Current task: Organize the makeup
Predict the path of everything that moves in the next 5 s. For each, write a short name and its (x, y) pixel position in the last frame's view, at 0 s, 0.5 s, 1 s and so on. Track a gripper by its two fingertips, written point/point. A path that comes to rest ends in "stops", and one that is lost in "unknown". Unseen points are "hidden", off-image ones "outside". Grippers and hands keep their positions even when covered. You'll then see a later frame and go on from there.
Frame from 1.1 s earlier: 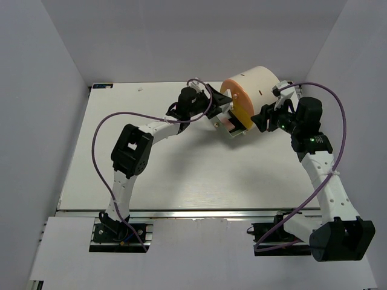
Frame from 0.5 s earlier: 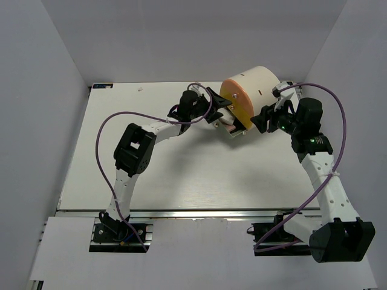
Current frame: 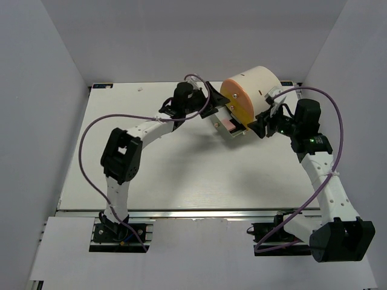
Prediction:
robot's left gripper: (218, 109)/(228, 100) (166, 112)/(179, 105) (159, 131)/(172, 124) (154, 138)/(167, 130) (152, 138)/(166, 129) (152, 138)/(166, 130) (152, 135)/(165, 127) (151, 132)/(165, 126) (145, 128)/(159, 125) (149, 131)/(162, 127) (148, 133)/(162, 129)
robot's right gripper: (248, 124)/(255, 117) (224, 140)/(224, 140) (212, 142)/(213, 141) (222, 131)/(224, 127) (227, 130)/(232, 121) (230, 132)/(237, 120) (218, 132)/(229, 116) (226, 129)/(239, 116) (242, 142)/(258, 131) (250, 143)/(268, 136) (260, 141)/(280, 137)

